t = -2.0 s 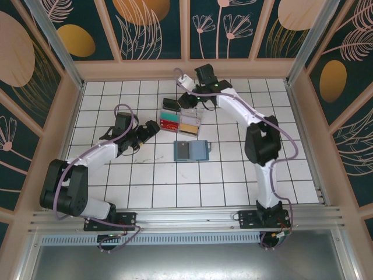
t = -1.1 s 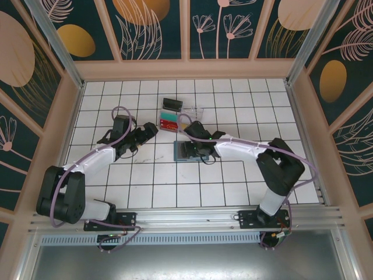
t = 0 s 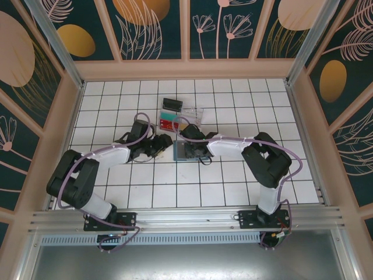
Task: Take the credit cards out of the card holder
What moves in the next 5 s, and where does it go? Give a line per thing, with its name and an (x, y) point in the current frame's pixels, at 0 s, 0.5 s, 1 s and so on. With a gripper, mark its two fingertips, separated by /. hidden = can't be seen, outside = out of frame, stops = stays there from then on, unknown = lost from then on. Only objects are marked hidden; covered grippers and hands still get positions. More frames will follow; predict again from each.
robot's left gripper: (164, 149)/(172, 143) (174, 150)/(178, 147) (176, 151)/(178, 149) (175, 151)/(178, 148) (175, 150)/(177, 148) (177, 147)/(178, 145) (175, 148)/(177, 146) (175, 150)/(177, 149) (177, 149)/(180, 147) stops
robot's right gripper: (190, 152)/(198, 151) (190, 151)/(196, 151) (190, 152)/(196, 151) (190, 152)/(196, 151) (190, 152)/(196, 151) (190, 151)/(196, 151) (190, 151)/(196, 150) (190, 151)/(196, 150) (190, 151)/(196, 150) (190, 151)/(197, 150) (194, 137)/(202, 137)

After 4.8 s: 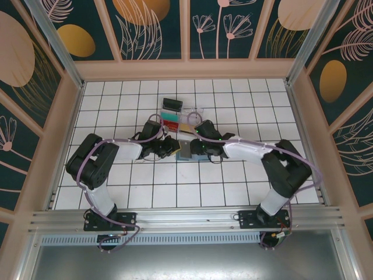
black credit card: (185, 149) (186, 149) (197, 150) (197, 150) (197, 150) (197, 150) (198, 149) (197, 149) (197, 149) (195, 146) (185, 129)
robot's left gripper: (179, 149)/(181, 148) (183, 149)/(187, 147) (196, 144)/(200, 141) (187, 143)/(190, 141) (186, 148)/(189, 146) (190, 149)/(193, 147) (190, 148)/(193, 146) (189, 147)/(192, 146) (190, 148)/(192, 146) (191, 147)/(191, 147) (179, 143)/(179, 143)
robot's right gripper: (193, 148)/(201, 148) (207, 128)/(216, 130) (219, 126)/(227, 129) (203, 137)/(208, 138) (202, 151)/(205, 151) stops

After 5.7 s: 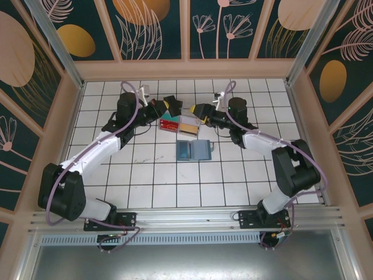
black credit card: (173, 106) (172, 103) (171, 99) (172, 92) (171, 96) (171, 95) (172, 102) stops
robot's left gripper: (166, 105)/(167, 105) (165, 99)/(165, 99) (166, 100)/(166, 100) (143, 122)/(155, 110) (138, 137)/(152, 125) (140, 140)/(154, 129) (142, 140)/(156, 128) (142, 140)/(156, 128) (143, 140)/(156, 129) (148, 140)/(159, 131) (172, 143)/(176, 140)
robot's right gripper: (190, 110)/(195, 114) (179, 100)/(180, 104) (178, 102)/(178, 102) (179, 93)/(180, 93) (176, 99)/(177, 99) (175, 95)/(175, 95) (176, 100)/(176, 100) (176, 103)/(177, 99) (179, 98)/(184, 93) (193, 129)/(201, 128) (192, 145)/(194, 146)

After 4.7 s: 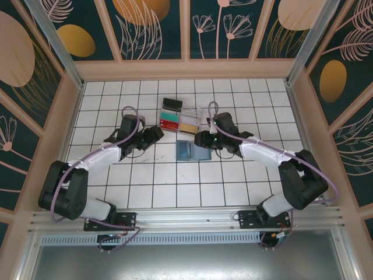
blue card holder: (194, 150) (194, 150) (194, 150) (194, 150) (194, 151) (196, 152) (198, 153) stops
blue credit card: (184, 150) (184, 150) (184, 150) (184, 150) (185, 151) (187, 152) (190, 153) (192, 154) (193, 154) (194, 153) (195, 151)
robot's left gripper: (154, 140)/(162, 134) (177, 144)/(179, 143) (179, 148)/(180, 148) (179, 149)/(180, 149) (179, 149)/(179, 149) (179, 149)/(182, 147) (178, 150)/(182, 148) (184, 146)/(184, 146) (184, 150)/(185, 150) stops
robot's right gripper: (195, 140)/(201, 141) (191, 147)/(192, 147) (191, 149)/(193, 150) (190, 149)/(192, 151) (188, 149)/(190, 150) (190, 150)/(191, 150) (199, 150)/(199, 150) (196, 153)/(196, 153) (196, 154)/(196, 154) (196, 153)/(196, 153) (201, 150)/(201, 150)

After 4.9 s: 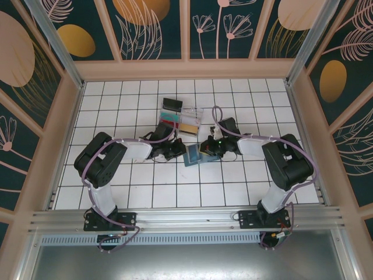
blue credit card: (195, 153) (196, 145) (198, 137) (199, 129) (198, 123) (195, 118) (193, 109) (192, 100) (194, 104) (194, 107) (194, 108)
robot's left gripper: (185, 152)/(185, 152) (185, 151)/(186, 151) (186, 141)/(191, 138) (189, 127)/(192, 122) (193, 121)/(193, 121) (191, 115)/(191, 114) (162, 126)/(172, 115) (152, 139)/(165, 127) stops
robot's right gripper: (200, 151)/(200, 151) (205, 147)/(205, 147) (210, 136)/(210, 136) (205, 127)/(205, 127) (203, 123)/(204, 123) (200, 120)/(200, 120) (200, 98)/(201, 98) (196, 97)/(196, 97) (198, 105)/(198, 105) (197, 108)/(198, 105) (199, 103)/(204, 96)

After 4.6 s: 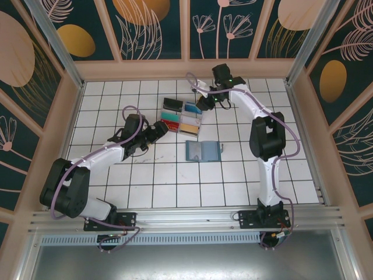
blue card holder: (203, 151) (203, 151) (203, 151) (203, 151) (203, 151) (203, 151) (203, 151) (203, 151) (199, 149) (196, 150) (194, 150)
robot's left gripper: (152, 140)/(165, 129) (152, 140)/(166, 130) (152, 141)/(166, 131) (154, 140)/(167, 130) (168, 141)/(175, 136) (188, 147)/(191, 145) (189, 148)/(192, 146) (193, 148)/(196, 146) (190, 146)/(190, 146) (191, 145)/(196, 143) (197, 146)/(201, 143)
robot's right gripper: (196, 106)/(198, 103) (203, 98)/(210, 92) (204, 128)/(216, 128) (200, 152)/(214, 150) (202, 150)/(212, 149) (202, 150)/(211, 149) (202, 149)/(211, 148) (203, 149)/(211, 148) (202, 143)/(212, 143) (204, 136)/(213, 137) (209, 134)/(217, 136)

